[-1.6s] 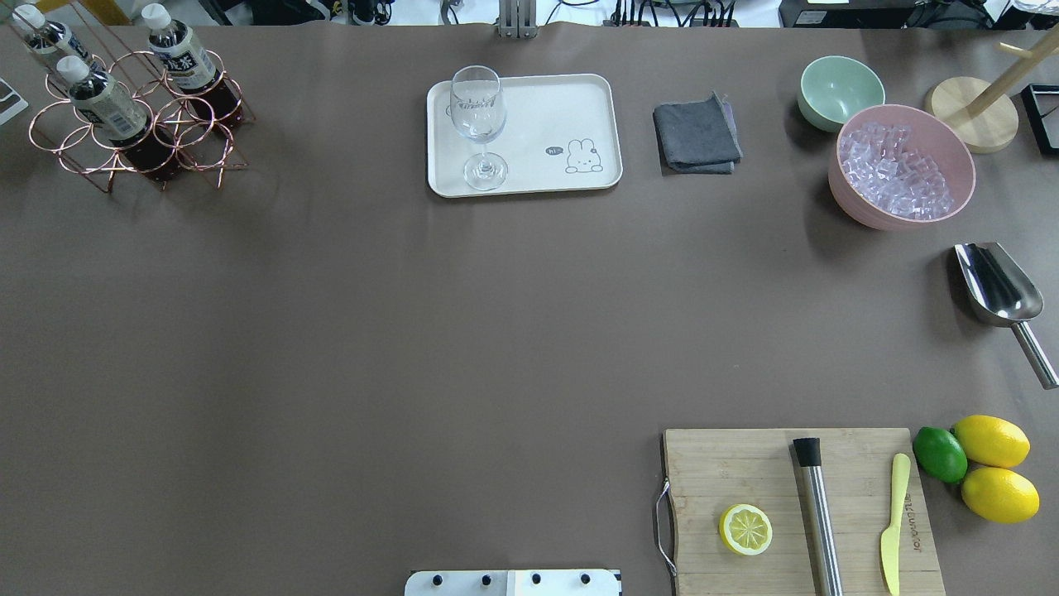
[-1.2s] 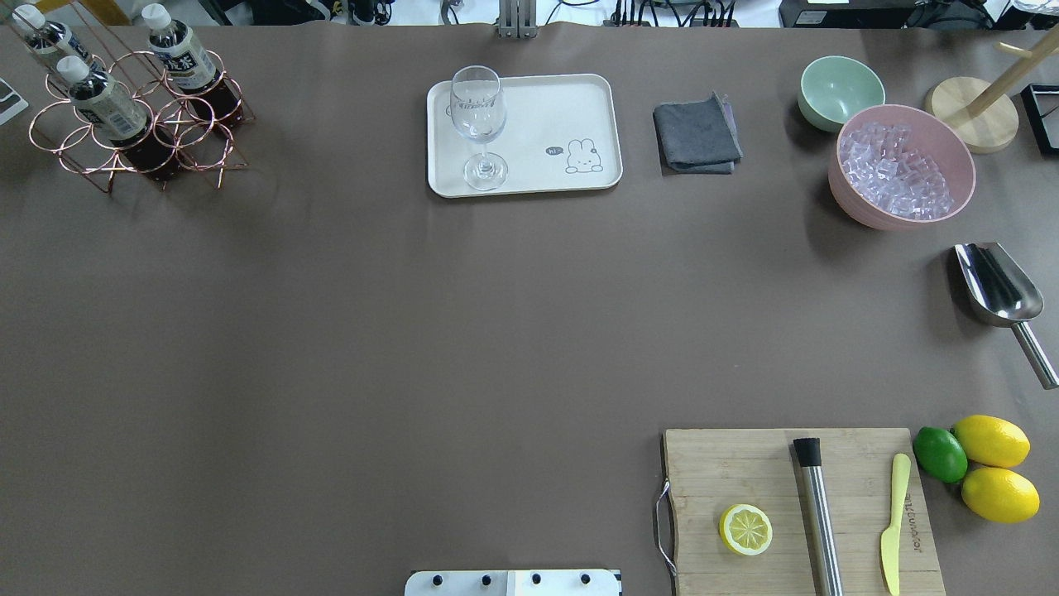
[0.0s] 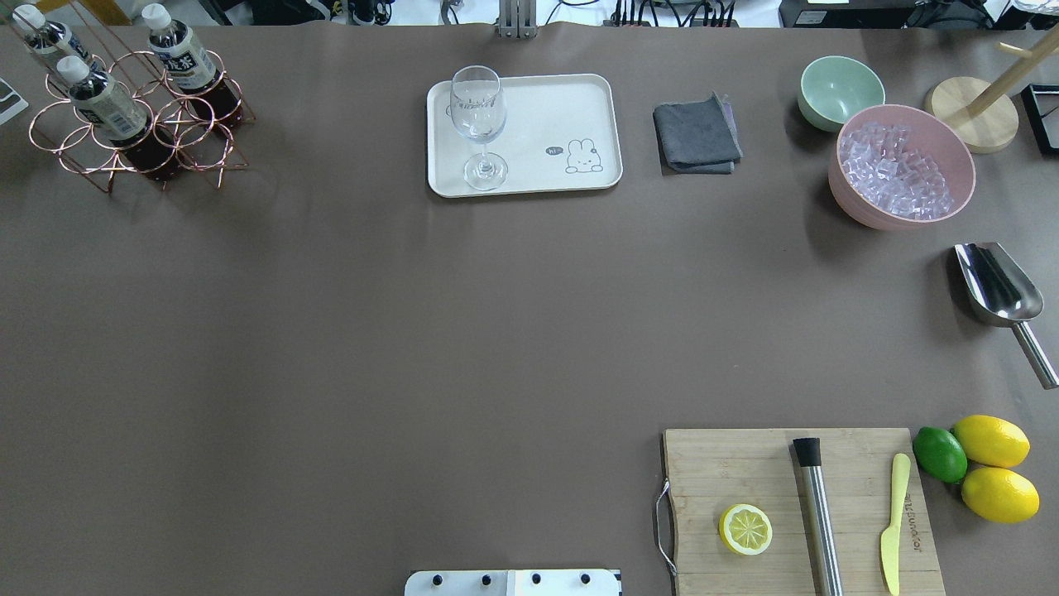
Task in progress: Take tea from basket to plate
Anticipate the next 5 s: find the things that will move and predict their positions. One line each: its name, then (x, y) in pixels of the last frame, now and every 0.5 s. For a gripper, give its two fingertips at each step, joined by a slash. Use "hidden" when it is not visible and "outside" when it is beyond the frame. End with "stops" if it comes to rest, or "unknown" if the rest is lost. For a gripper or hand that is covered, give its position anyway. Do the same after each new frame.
copper wire basket: (136, 116) (136, 116) (135, 115) (128, 108) (122, 100) (119, 93) (170, 112) (261, 170) (310, 205) (374, 263) (442, 311)
tea bottle with white cap: (195, 70) (195, 70) (195, 69) (189, 61) (183, 53) (183, 43) (243, 51) (338, 110) (385, 151) (441, 205) (501, 248)
tea bottle with white cap: (119, 119) (119, 119) (118, 118) (105, 108) (93, 98) (86, 88) (139, 106) (239, 174) (303, 222) (370, 283) (440, 333)
tea bottle with white cap: (73, 66) (73, 66) (72, 65) (66, 52) (60, 40) (57, 28) (104, 40) (187, 97) (229, 150) (290, 221) (357, 279)
robot's left gripper: outside outside outside outside outside outside outside outside (241, 91)/(246, 69) (339, 188)/(341, 166) (405, 234)/(404, 212)

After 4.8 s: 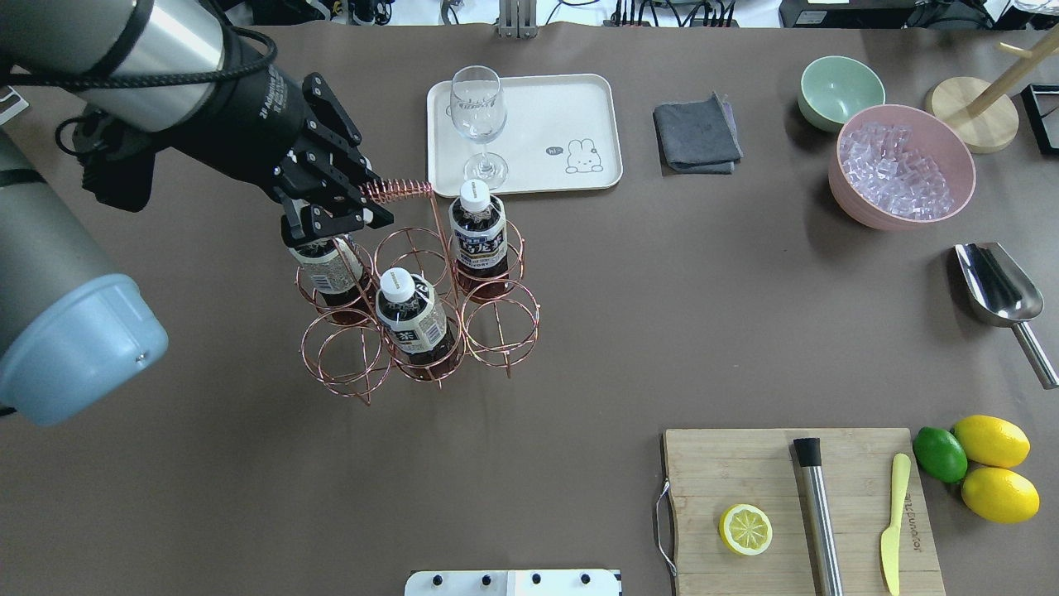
copper wire basket: (419, 303) (481, 328) (499, 360) (524, 381) (513, 362) (534, 387) stops
tea bottle with white cap: (480, 242) (539, 265) (561, 301) (583, 318) (575, 299) (607, 347) (607, 344) (604, 343) stops
tea bottle with white cap: (417, 324) (477, 352) (495, 385) (520, 404) (512, 382) (529, 415) (529, 421) (526, 421) stops
tea bottle with white cap: (333, 270) (397, 298) (418, 329) (443, 347) (429, 322) (463, 353) stops
robot's left gripper: (384, 220)/(384, 197) (435, 248)/(435, 226) (477, 298)/(477, 276) (494, 321)/(494, 298) (509, 324)/(509, 302) (526, 355)/(526, 333) (528, 354)/(528, 332) (520, 348)/(520, 326) (514, 339)/(514, 317) (509, 334)/(509, 312) (501, 330)/(501, 309)
robot's right gripper: outside outside outside outside outside outside outside outside outside (934, 214)/(1007, 229) (780, 233)/(852, 258)

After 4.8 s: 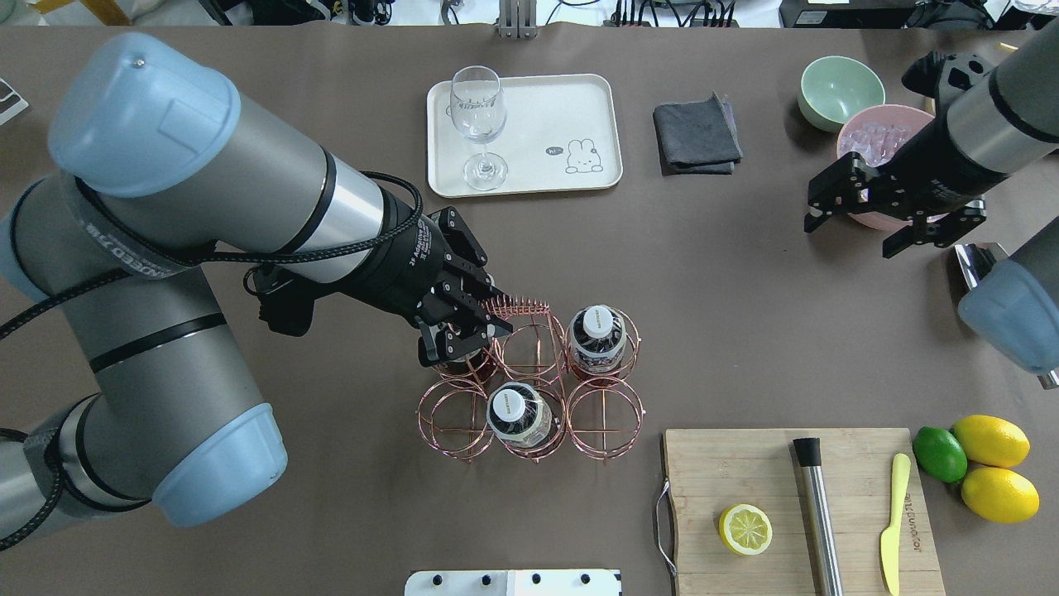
tea bottle with white cap: (597, 339) (597, 338) (597, 336) (597, 334) (597, 334) (598, 333) (599, 334) (601, 334) (606, 336) (607, 308) (602, 260)
robot's right gripper: (812, 228)/(884, 250) (713, 246)/(785, 279) (626, 249)/(702, 283) (582, 294)/(660, 320) (569, 300)/(639, 322) (571, 317)/(625, 333) (577, 325)/(617, 336) (582, 328)/(611, 336) (589, 331)/(620, 339) (595, 291)/(627, 298) (602, 230)/(635, 240)

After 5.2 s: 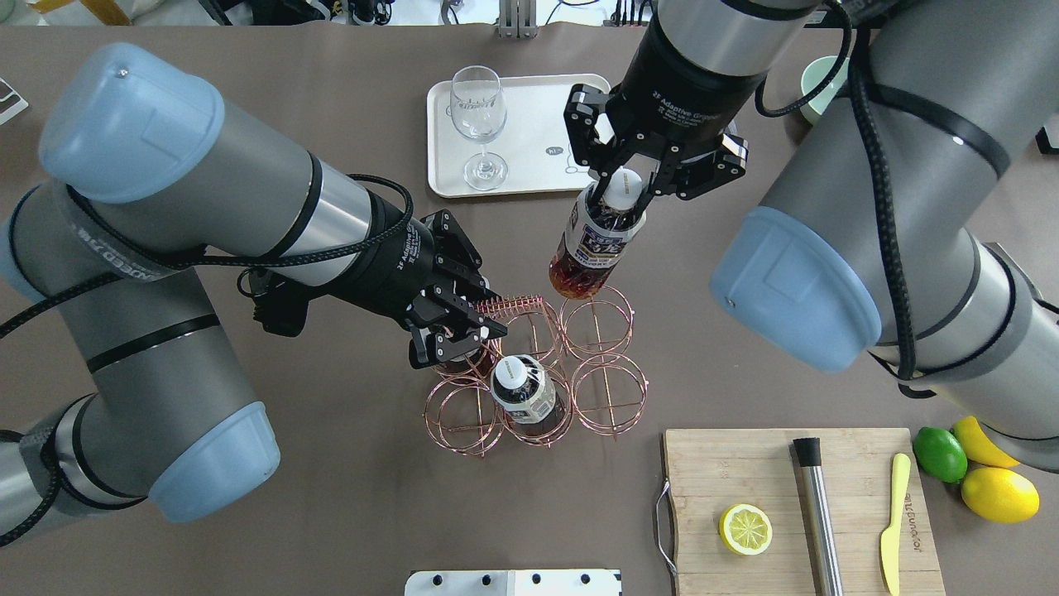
tea bottle with white cap: (597, 235) (580, 196) (574, 155) (577, 128) (583, 112) (584, 103) (577, 98) stops
tea bottle with white cap: (526, 394) (526, 394) (526, 394) (526, 394) (526, 394) (526, 394) (529, 394) (561, 401) (552, 393) stops
robot's left gripper: (498, 332)/(499, 310) (498, 332)/(499, 310) (498, 332)/(499, 310) (498, 332)/(499, 310) (498, 332)/(499, 310) (498, 332)/(499, 310) (498, 332)/(499, 310) (497, 343)/(498, 298) (489, 362)/(492, 275) stops
robot's right gripper: (598, 202)/(632, 213) (576, 156)/(611, 168) (567, 113)/(598, 121) (566, 86)/(593, 91) (578, 79)/(603, 82) (578, 72)/(601, 74) (568, 67)/(592, 69) (551, 64)/(604, 67) (553, 55)/(621, 55) (668, 101)/(739, 96) (843, 172)/(915, 162)

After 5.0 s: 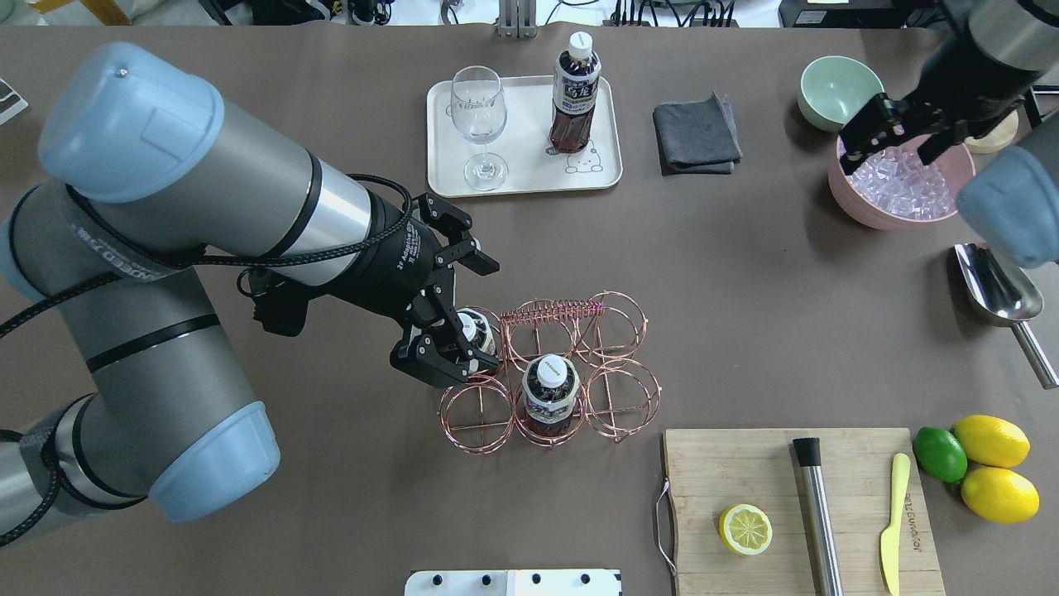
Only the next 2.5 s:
robot's right gripper: (837, 170)/(908, 160) (1017, 214)/outside outside outside outside outside

